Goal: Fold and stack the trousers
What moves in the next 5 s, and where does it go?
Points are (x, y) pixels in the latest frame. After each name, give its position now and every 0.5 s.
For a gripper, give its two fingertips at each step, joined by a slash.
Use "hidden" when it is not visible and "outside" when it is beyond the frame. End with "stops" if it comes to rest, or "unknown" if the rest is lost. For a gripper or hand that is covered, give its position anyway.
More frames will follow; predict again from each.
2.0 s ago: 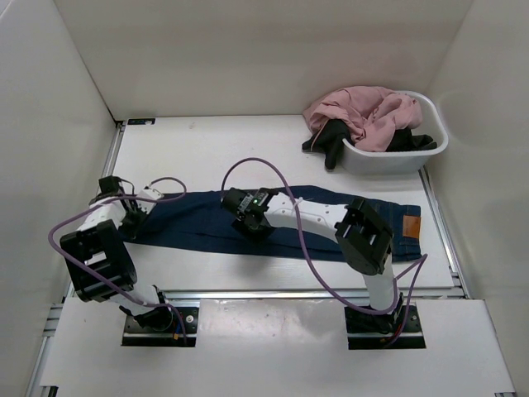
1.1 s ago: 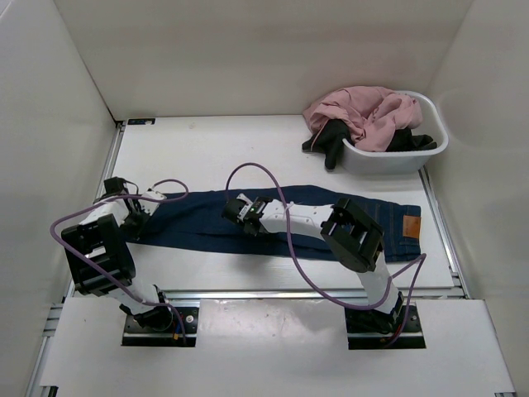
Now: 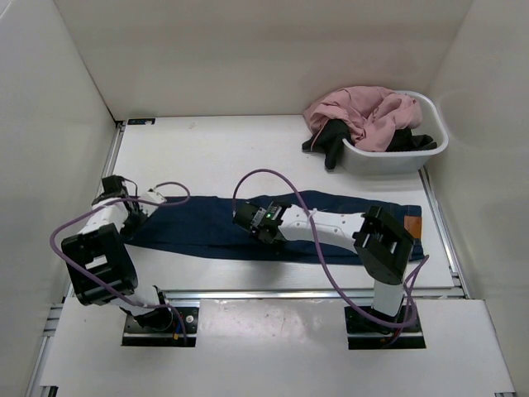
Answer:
dark blue jeans: (275, 227) (275, 229) (276, 230) (276, 231) (277, 231) (277, 232) (277, 232) (277, 232) (275, 239) (274, 245) (274, 245)
robot's left gripper: (127, 231)/(131, 235) (106, 223)/(115, 224) (123, 237)/(128, 237) (118, 234)/(125, 234) (117, 243)/(127, 243) (123, 245)/(127, 244) (124, 241)/(124, 241) (119, 231)/(119, 231) (112, 246)/(112, 246) (112, 268)/(113, 268) (109, 268)/(109, 268)
robot's right gripper: (281, 244)/(281, 244) (282, 251)/(282, 251) (284, 252)/(284, 252) (286, 254)/(286, 254) (286, 254)/(286, 254) (287, 255)/(287, 255) (288, 255)/(288, 255) (288, 253)/(288, 253) (286, 258)/(286, 258) (286, 270)/(307, 250) (359, 255)/(371, 259)

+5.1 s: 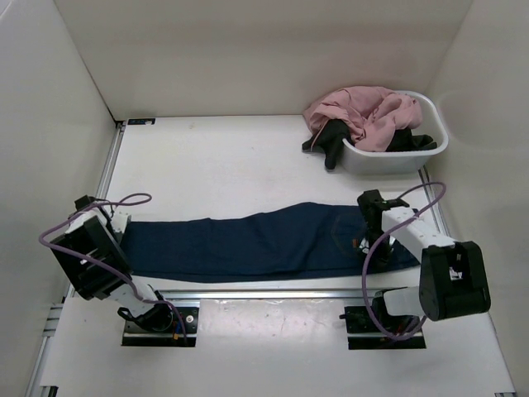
dark blue jeans: (274, 245) (272, 242) (270, 241) (270, 241) (271, 241) (271, 241) (250, 243) (219, 252) (219, 253) (241, 247) (253, 237)
robot's left gripper: (108, 269)/(109, 269) (103, 269)/(104, 269) (102, 269)/(103, 269) (101, 269)/(103, 269) (75, 246)/(86, 246) (109, 254)/(121, 253) (122, 253)/(122, 253) (108, 253)/(108, 253) (86, 226)/(93, 227) (169, 255)/(172, 258) (178, 236)/(181, 238)
robot's right gripper: (367, 260)/(378, 266) (382, 252)/(395, 261) (399, 249)/(417, 274) (400, 252)/(406, 263) (404, 254)/(404, 255) (411, 228)/(412, 229) (312, 219)/(313, 219) (254, 245)/(255, 245) (271, 243)/(273, 243) (327, 223)/(328, 224) (362, 210)/(362, 211)

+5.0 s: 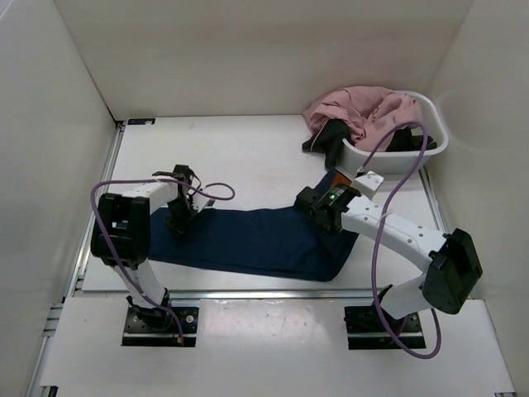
dark blue jeans: (253, 237) (257, 219) (240, 222) (236, 221) (236, 221) (236, 221) (233, 221) (236, 222) (299, 210) (300, 211) (278, 210)
robot's left gripper: (177, 237)/(180, 239) (186, 224)/(189, 225) (186, 223)/(188, 224) (185, 223)/(188, 224) (184, 222)/(187, 223) (182, 183)/(189, 186) (198, 207)/(204, 210) (185, 212)/(191, 215) (181, 218)/(188, 221) (221, 214)/(227, 218) (222, 215)/(222, 215)
robot's right gripper: (358, 212)/(359, 212) (342, 163)/(343, 164) (271, 204)/(272, 204) (250, 228)/(252, 228) (209, 232)/(237, 226) (319, 220)/(343, 230) (311, 218)/(330, 227) (316, 222)/(316, 222) (369, 184)/(369, 184) (323, 171)/(323, 171) (268, 185)/(268, 185)

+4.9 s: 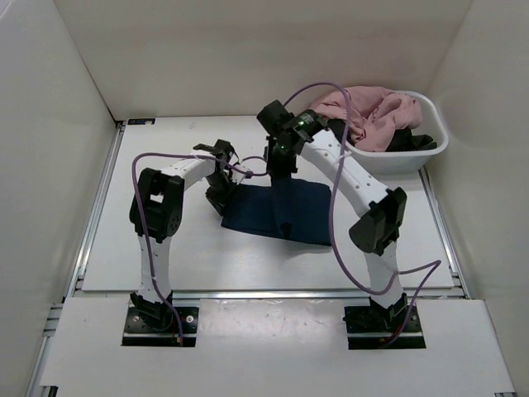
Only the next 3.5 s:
dark blue jeans: (279, 210) (275, 212) (272, 211) (271, 210) (272, 209) (268, 203) stops
robot's left gripper: (223, 215)/(223, 215) (217, 214)/(218, 215) (180, 204)/(184, 206) (222, 171)/(230, 176) (234, 180)/(234, 181) (217, 176)/(226, 183) (176, 131)/(199, 144) (114, 208)/(144, 211)
robot's right gripper: (274, 178)/(274, 178) (248, 191)/(248, 191) (211, 187)/(229, 190) (300, 218)/(321, 225) (311, 235)/(316, 237) (308, 219)/(320, 223) (342, 181)/(370, 189) (392, 163)/(423, 177)

